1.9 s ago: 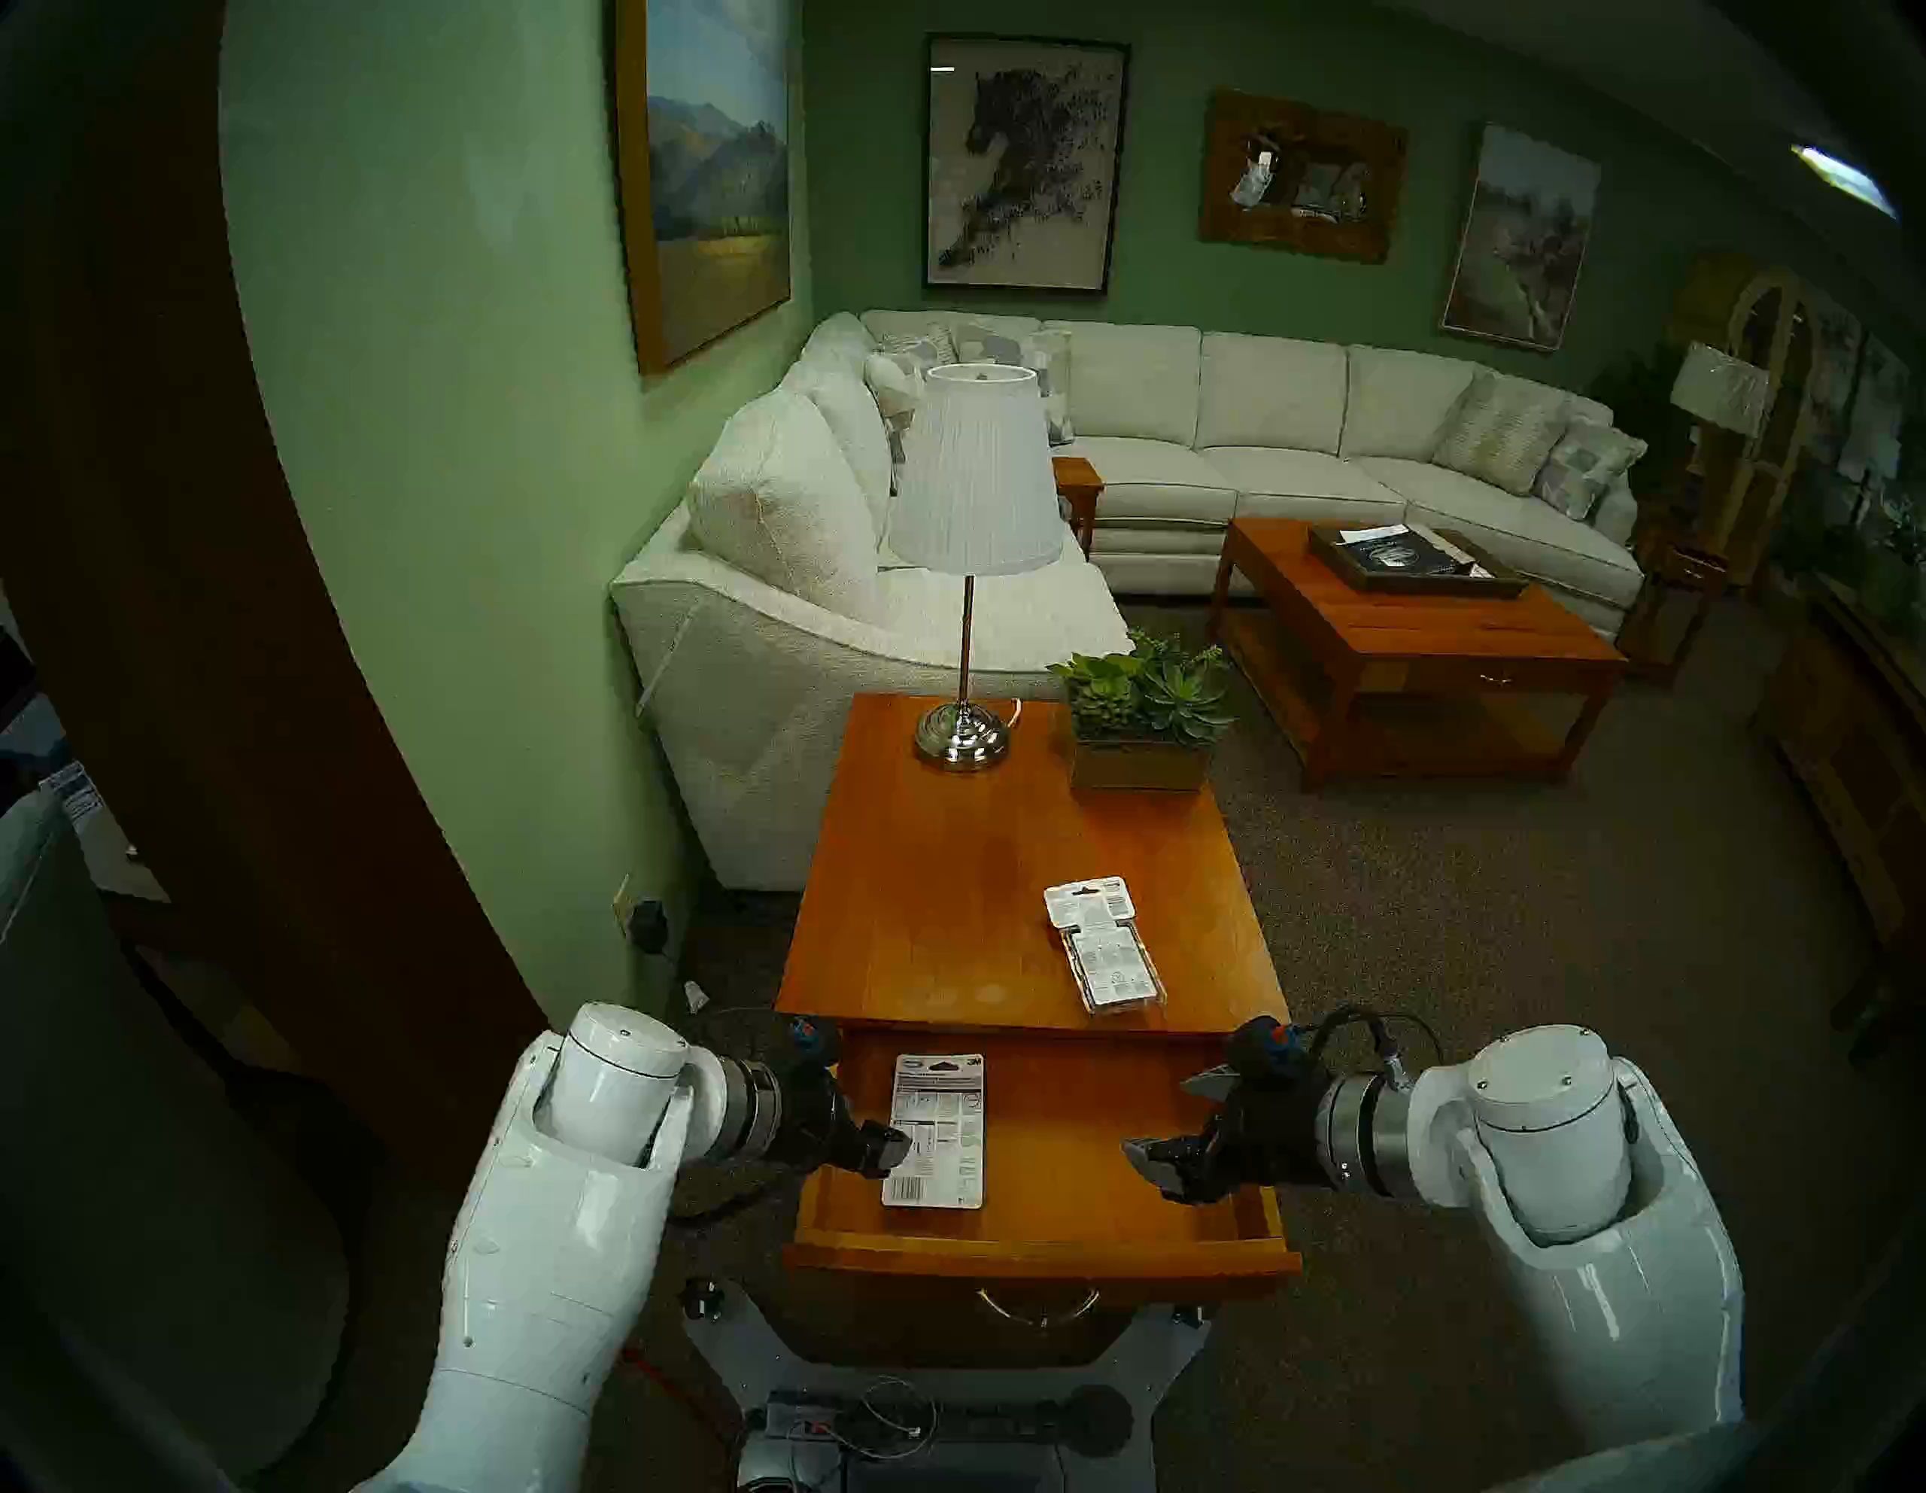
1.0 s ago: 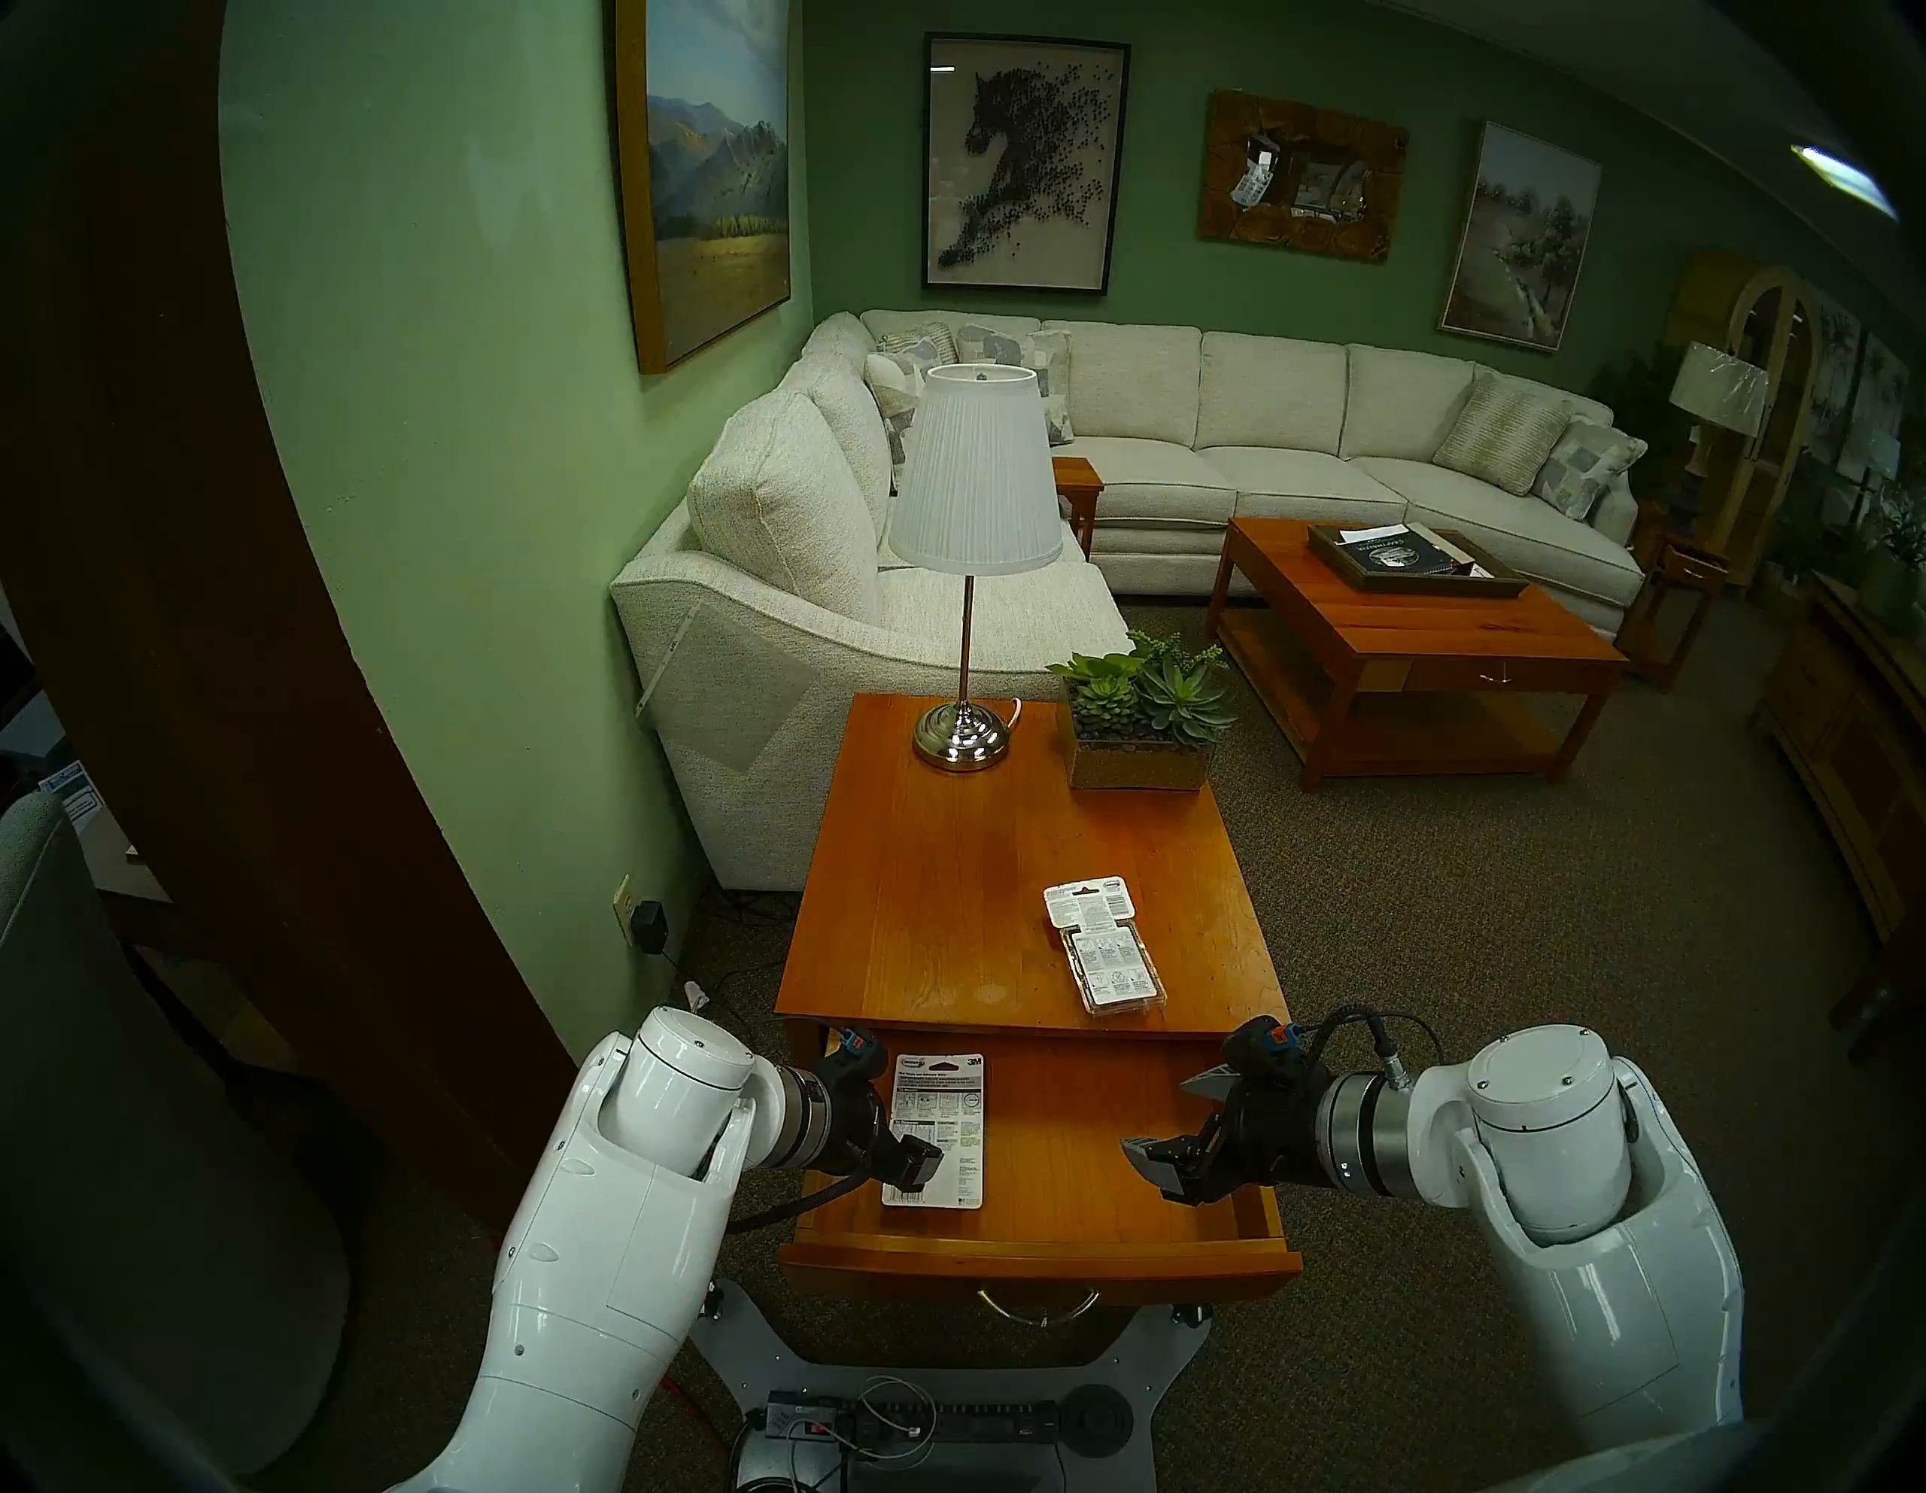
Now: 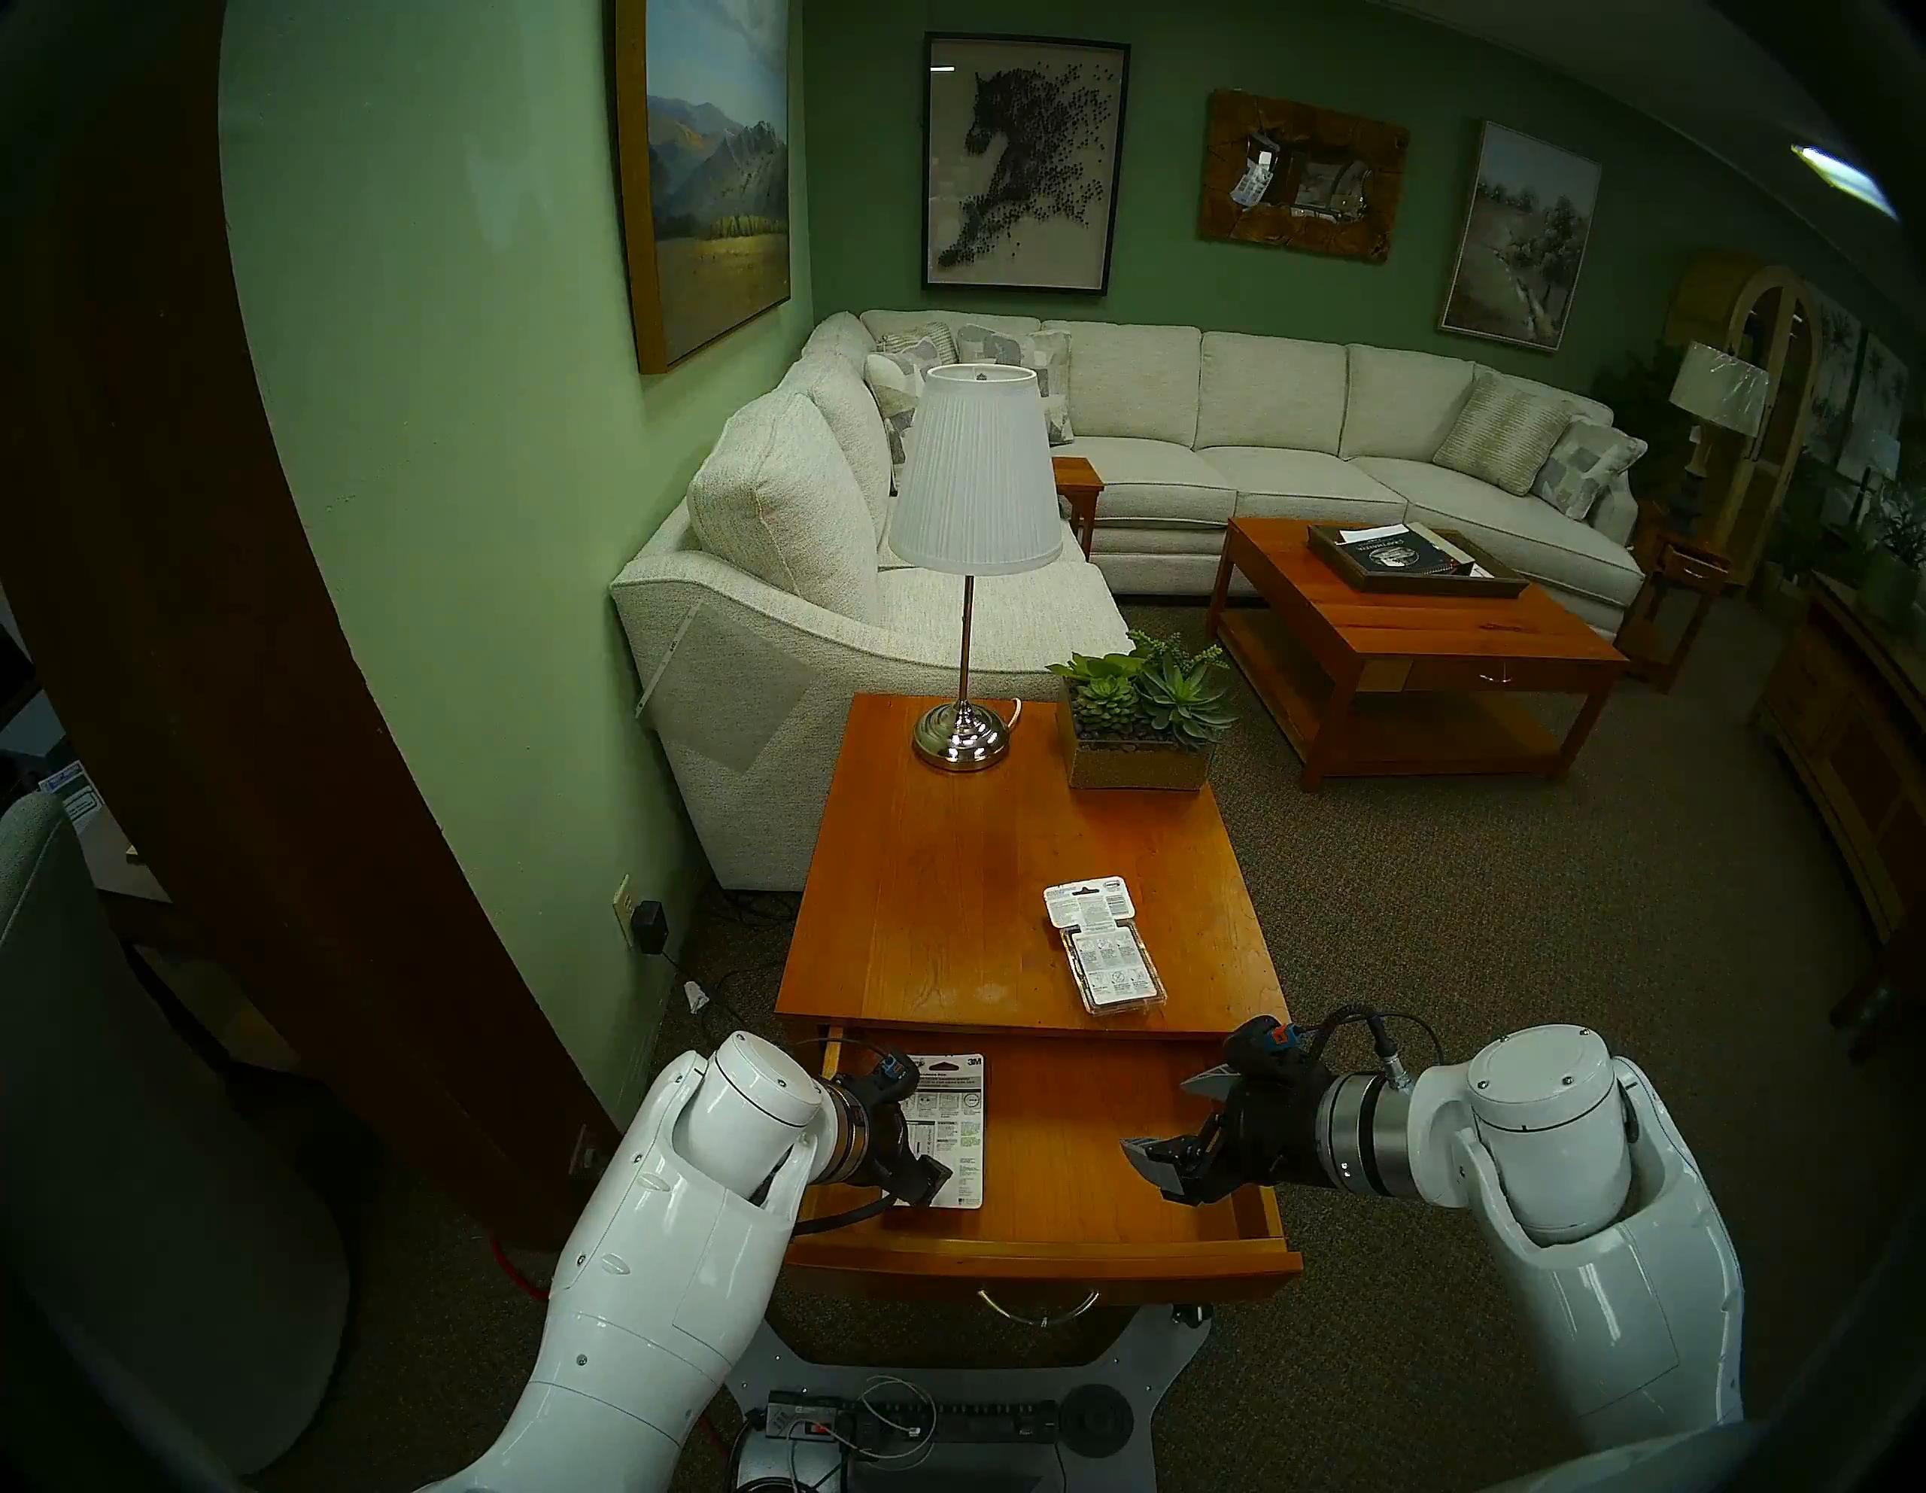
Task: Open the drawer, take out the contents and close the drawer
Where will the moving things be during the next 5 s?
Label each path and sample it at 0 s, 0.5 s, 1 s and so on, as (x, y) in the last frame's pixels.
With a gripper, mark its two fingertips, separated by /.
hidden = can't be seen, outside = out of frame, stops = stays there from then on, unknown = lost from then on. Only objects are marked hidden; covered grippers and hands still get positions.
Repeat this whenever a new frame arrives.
white blister pack: (936, 1132) (936, 1132) (939, 1129) (952, 1129) (964, 1129) (972, 1129) (972, 1129) (976, 1126) (982, 1124) stops
robot's left gripper: (874, 1110)/(929, 1165) (882, 1115)/(938, 1170) (892, 1121)/(948, 1172) (911, 1112)/(967, 1163) (925, 1118)/(981, 1169) (917, 1100)/(974, 1149) (900, 1103)/(958, 1150) (904, 1113)/(962, 1159) (915, 1114)/(974, 1152) (921, 1112)/(980, 1147) (931, 1110)/(981, 1141)

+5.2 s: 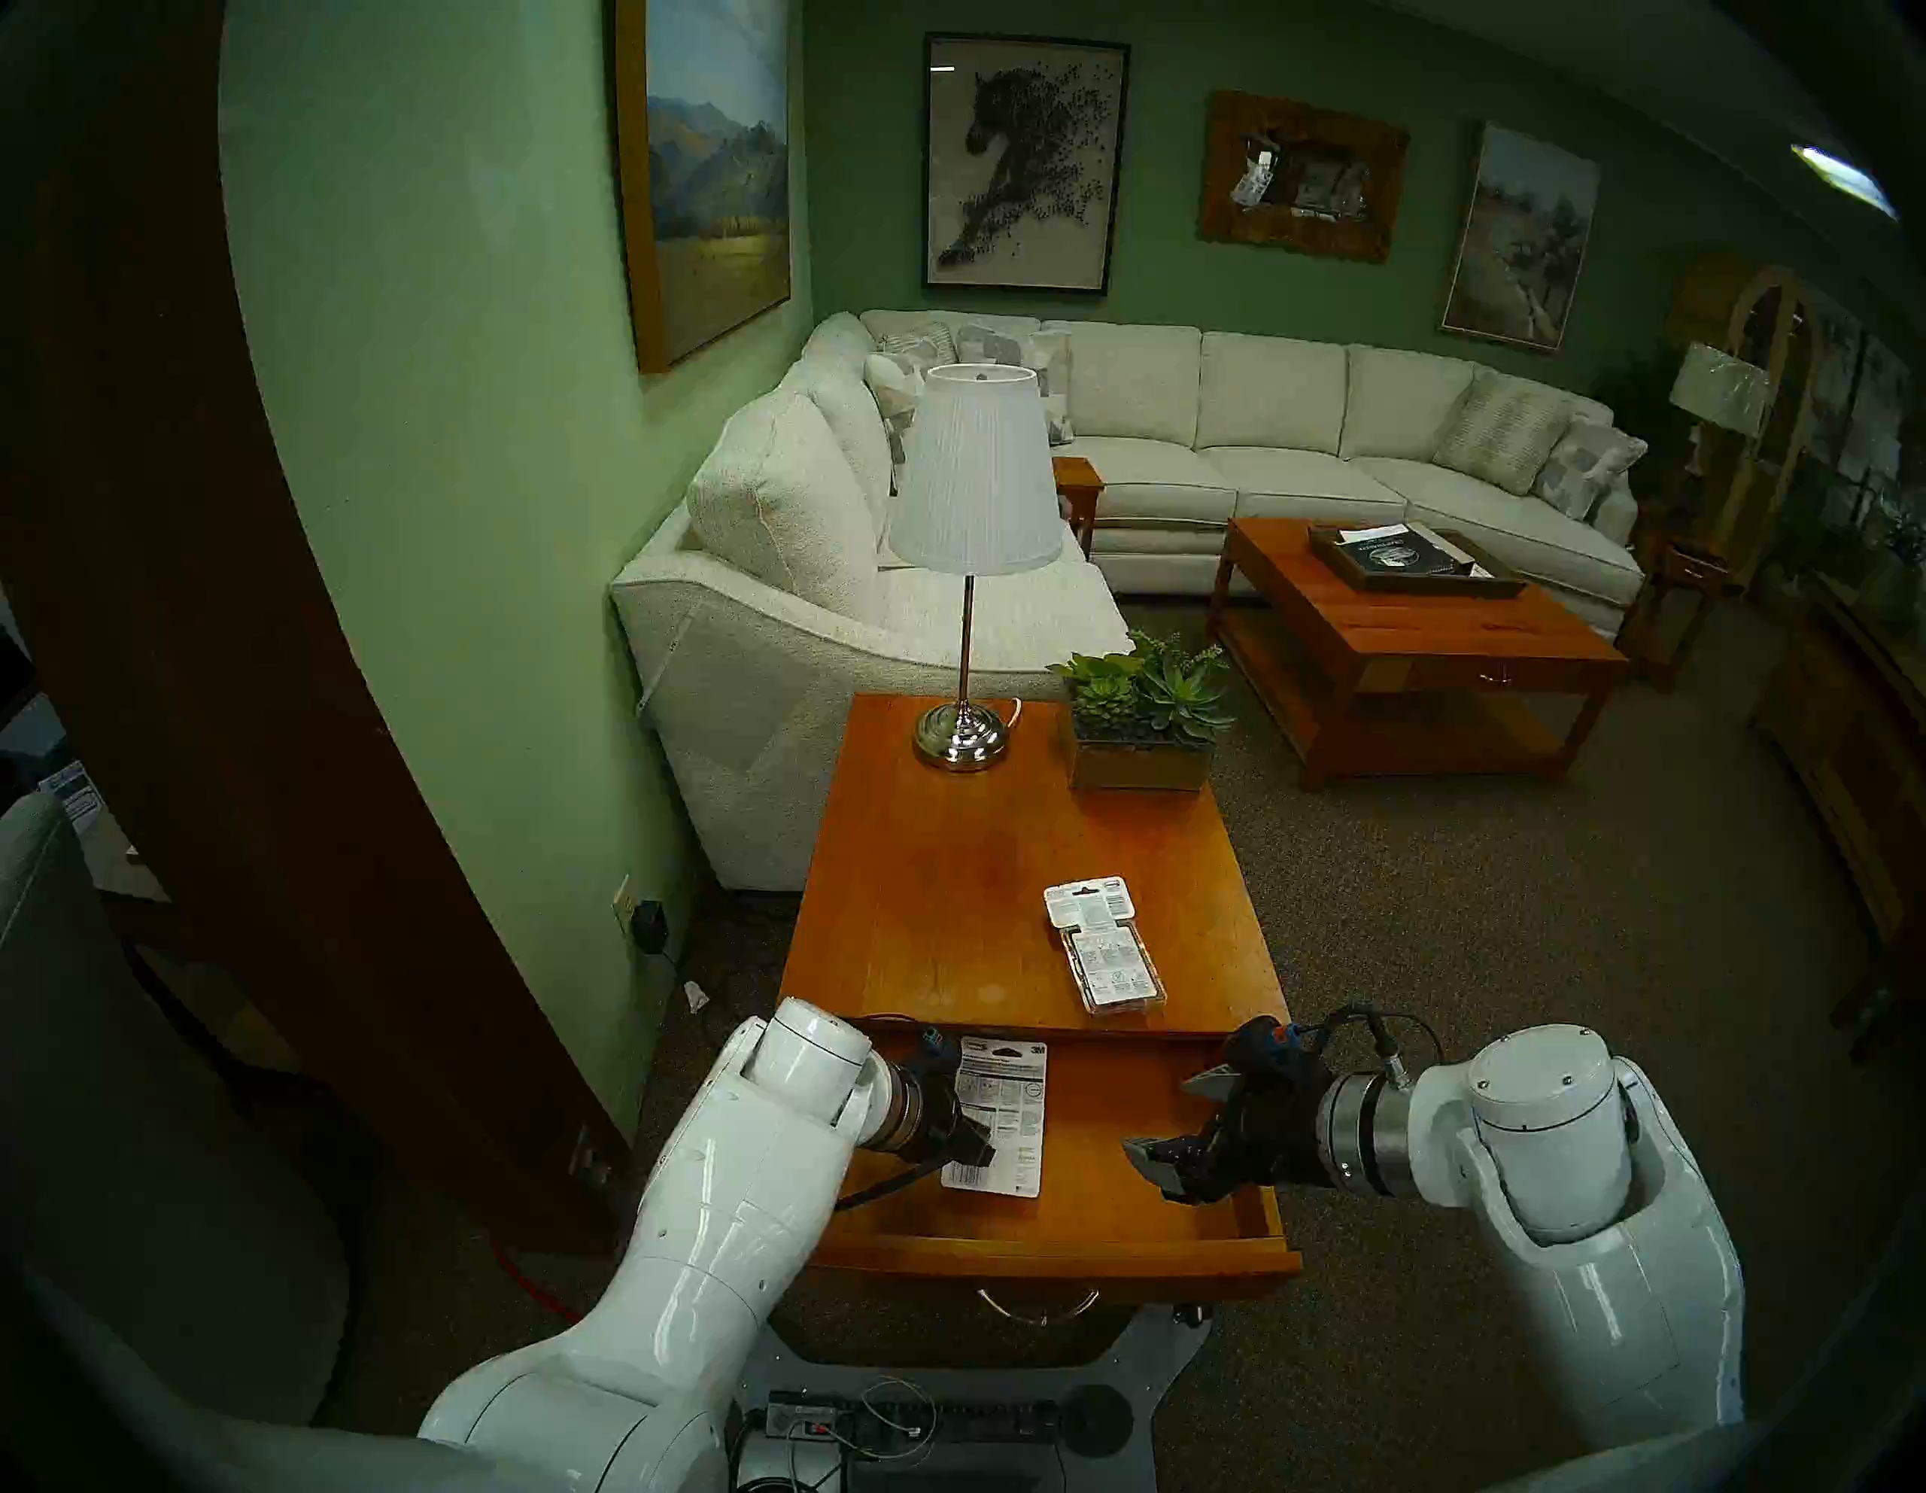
white blister pack: (996, 1117) (1010, 1124) (1017, 1129) (1005, 1129) (1017, 1122) (1017, 1075) (991, 997) (963, 942) (957, 933) stops
robot's left gripper: (933, 1108)/(983, 1138) (964, 1118)/(966, 1119) (979, 1099)/(981, 1100) (965, 1095)/(967, 1096) (985, 1105)/(987, 1107) (964, 1042)/(967, 1042) (937, 936)/(939, 936) (914, 920)/(916, 920) (911, 908)/(918, 908) (894, 876)/(952, 886) (907, 862)/(961, 892)

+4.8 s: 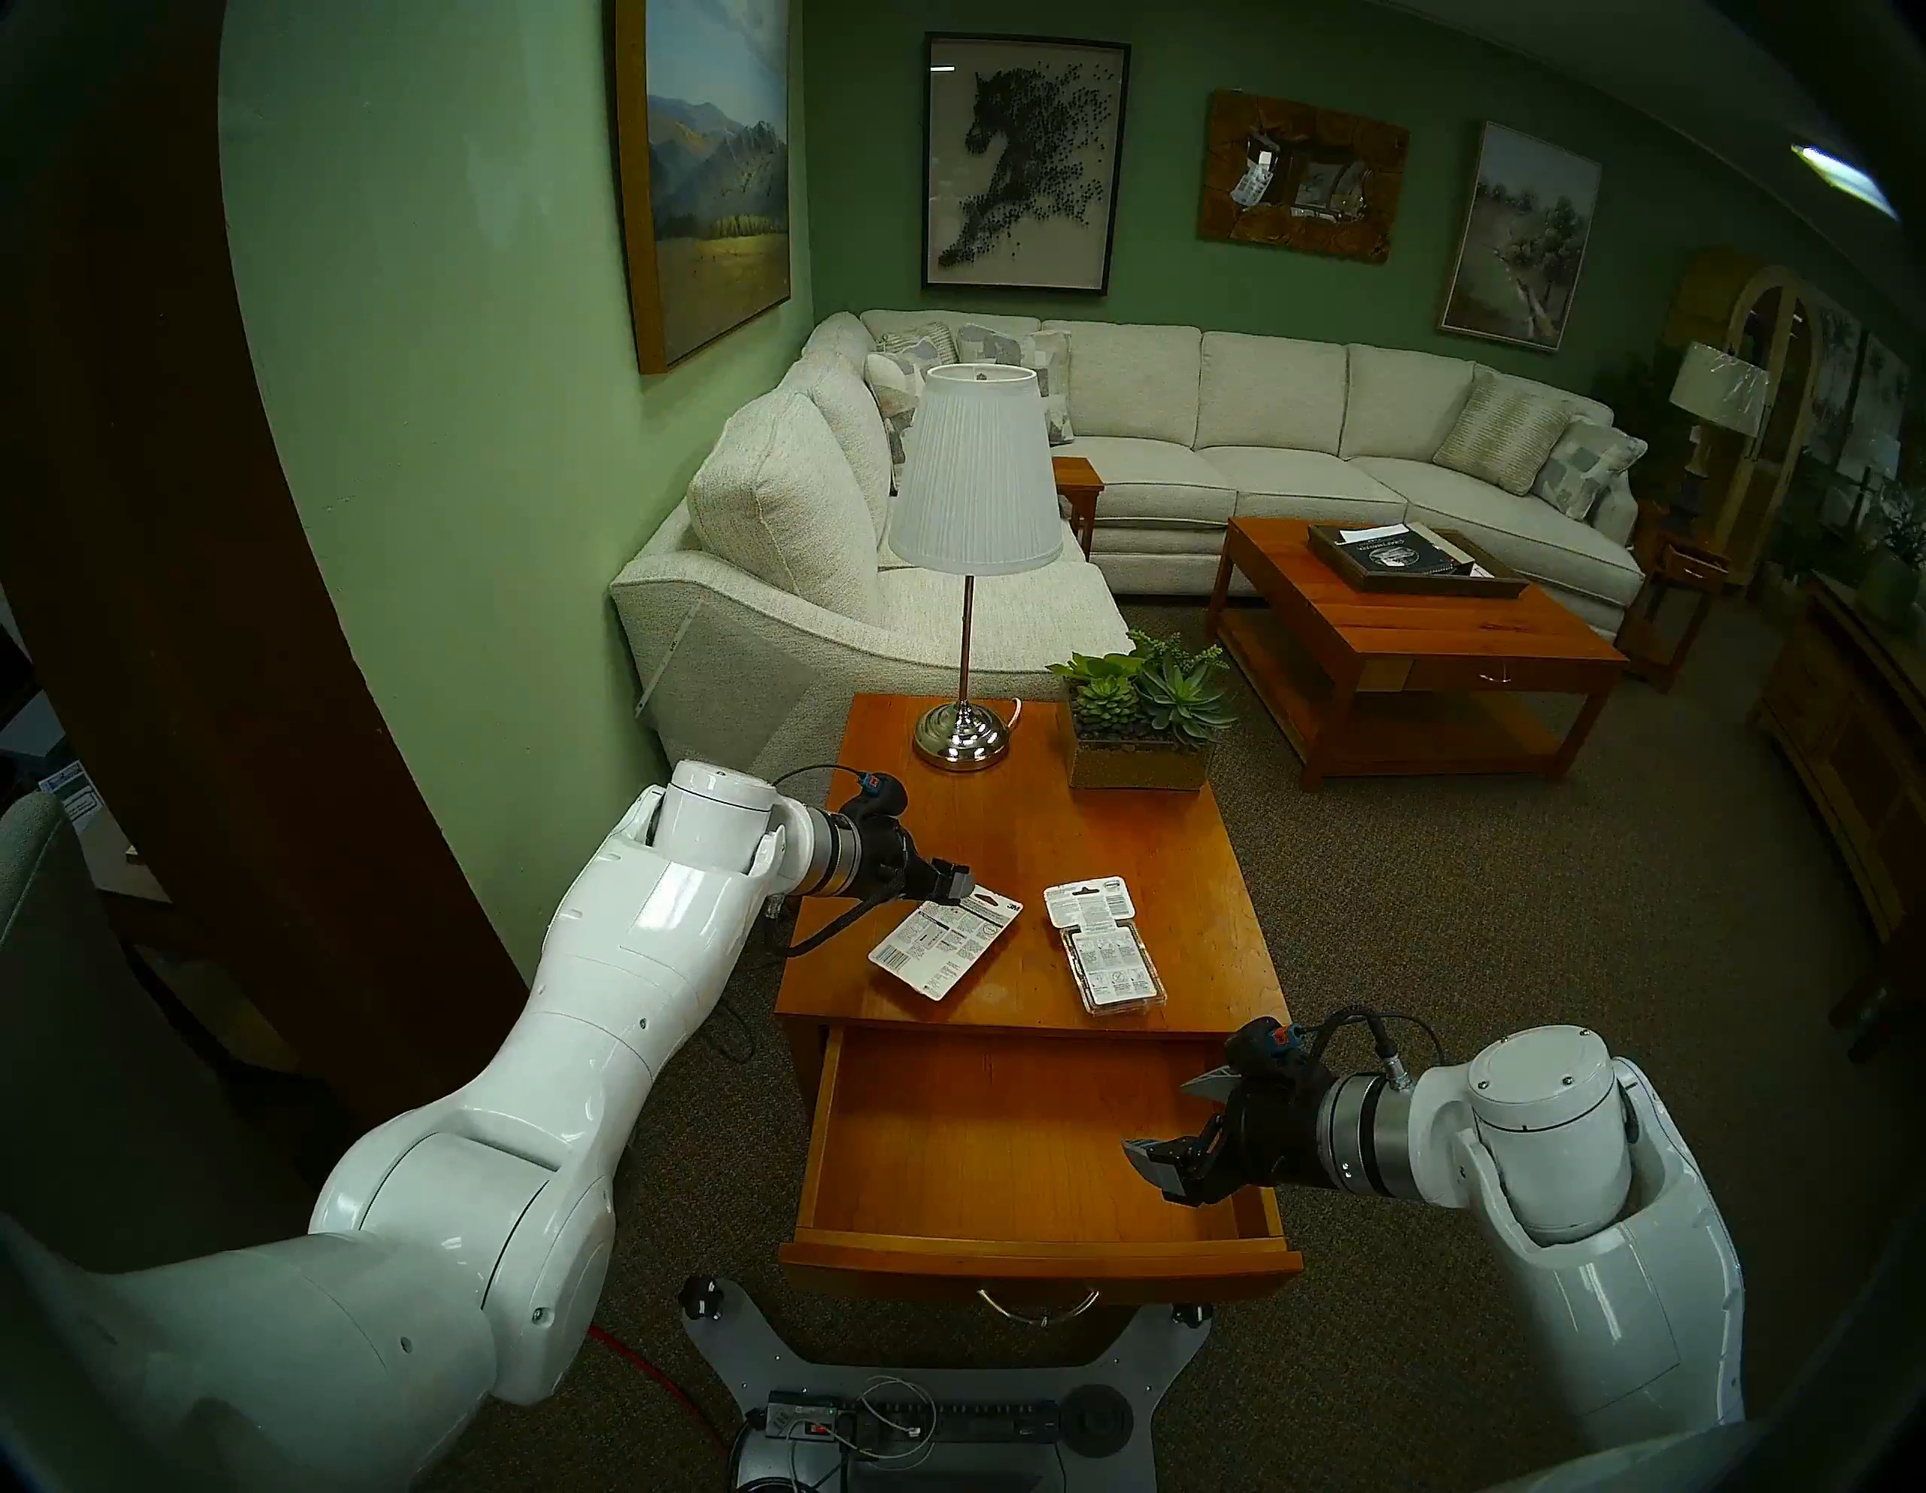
robot's left gripper: (901, 852)/(957, 876) (917, 897)/(966, 935) (932, 993)/(966, 1050) (897, 1093)/(923, 1165) (884, 1159)/(906, 1247) (869, 1217)/(883, 1322) (834, 1194)/(857, 1302) (831, 1268)/(852, 1376) (833, 1299)/(863, 1394) (864, 1300)/(895, 1392) (895, 1304)/(906, 1339)

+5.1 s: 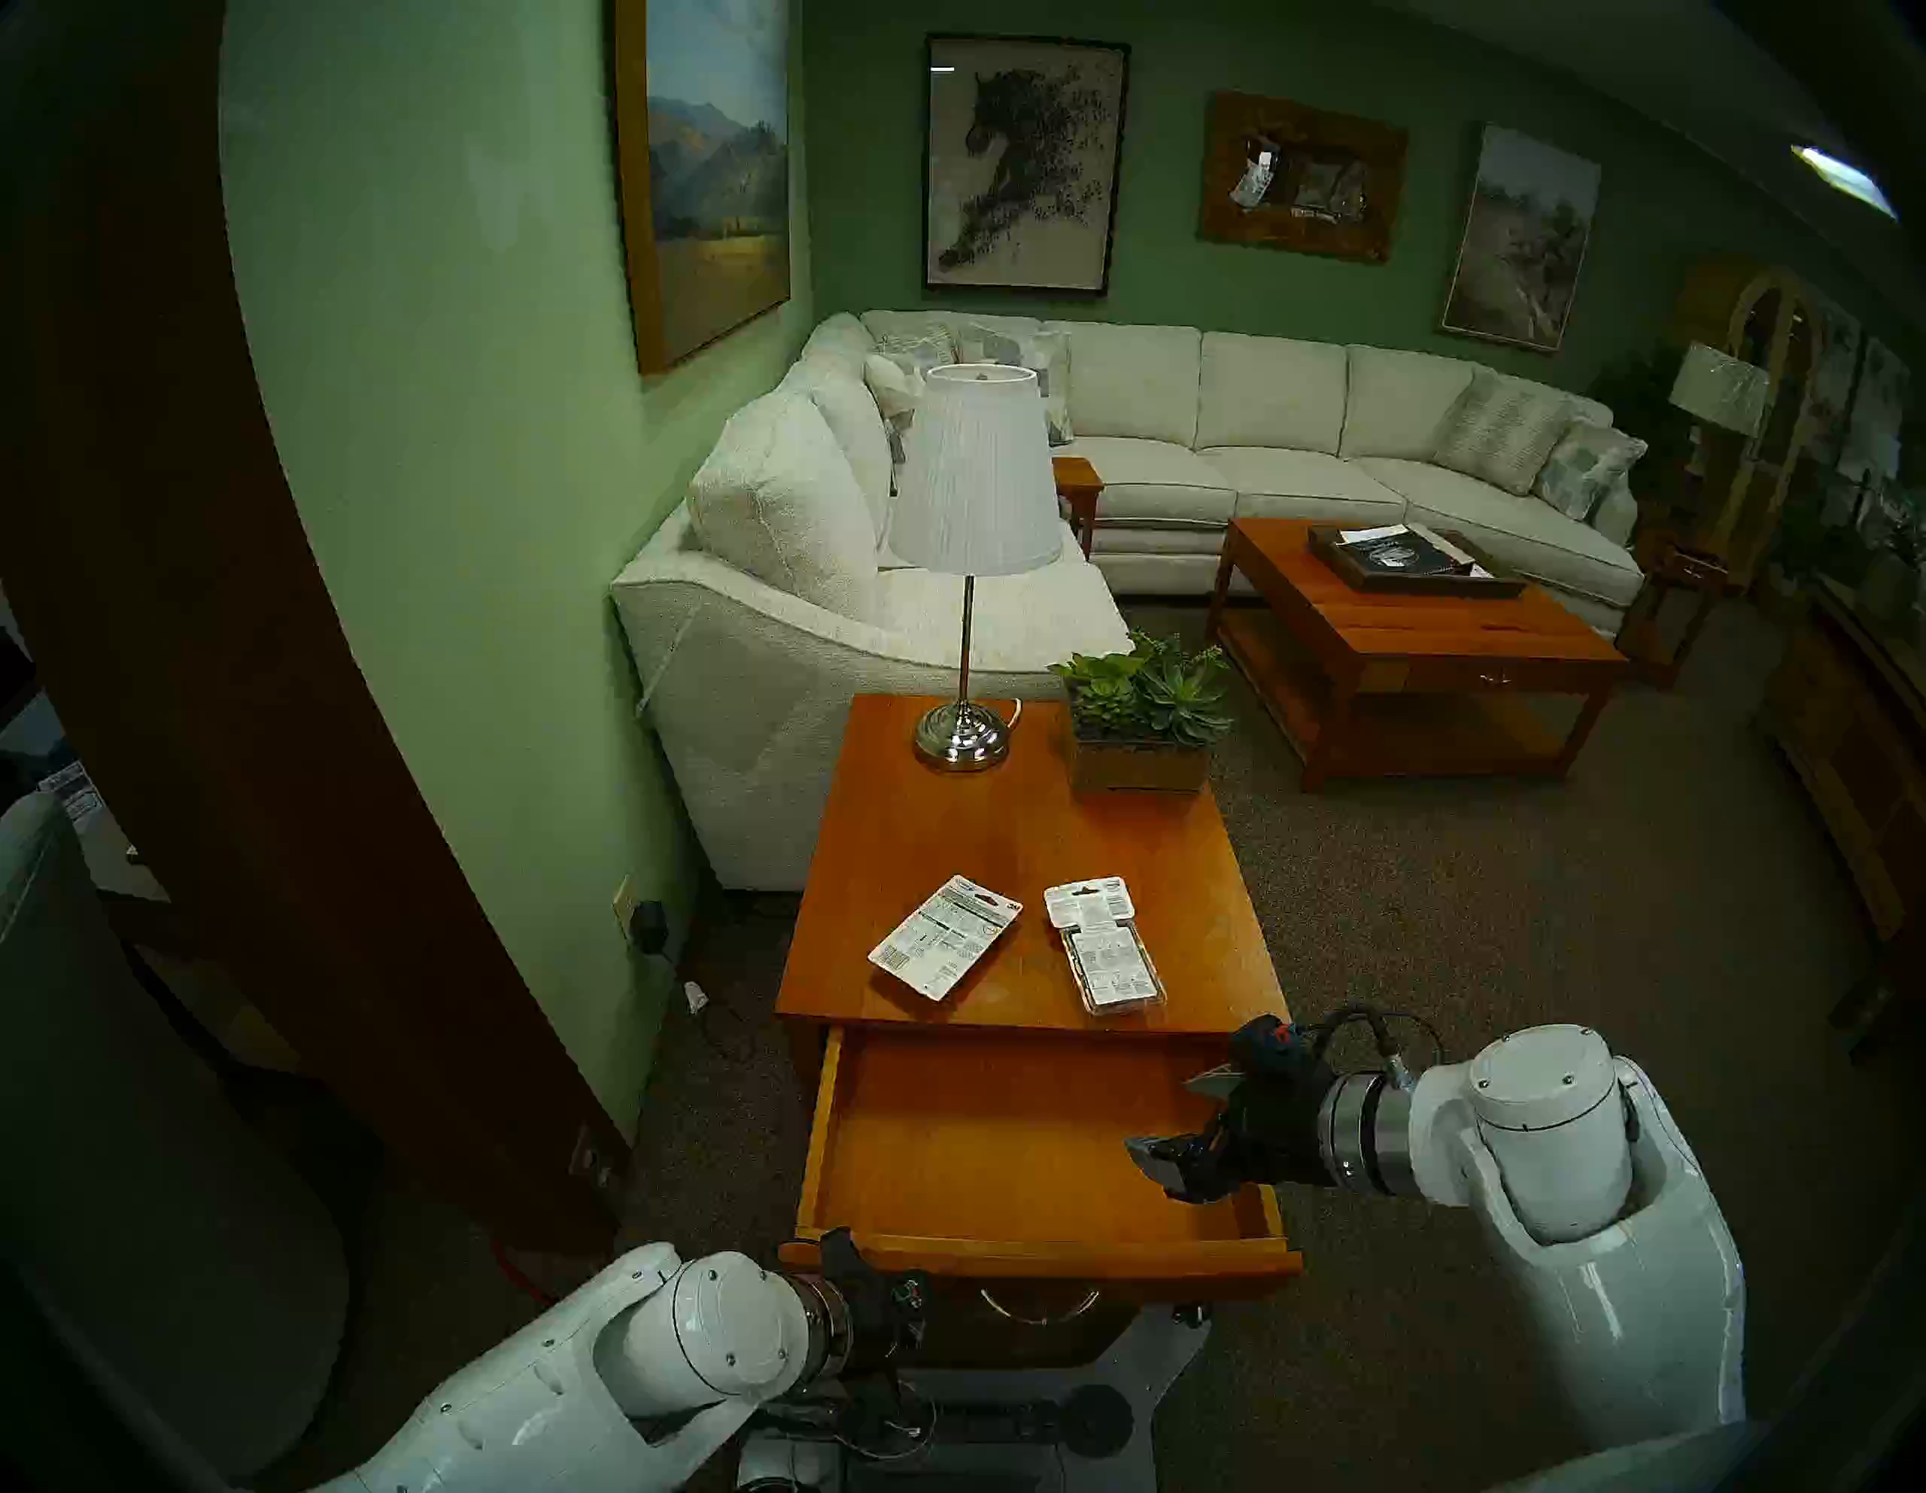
wooden drawer with metal handle: (1041, 1162) (1041, 1162) (1041, 1147) (1038, 1110) (1036, 1073) (1035, 1046) (1033, 1010) (1031, 984) stops
robot's left gripper: (898, 1301)/(908, 1336) (902, 1299)/(903, 1302) (908, 1282)/(909, 1286) (903, 1222)/(922, 1284) (890, 1174)/(920, 1259) (869, 1155)/(902, 1234) (870, 1104)/(910, 1174) (861, 1062)/(907, 1122) (893, 1104)/(935, 1172) (870, 1193)/(909, 1271) (819, 1113)/(872, 1185)

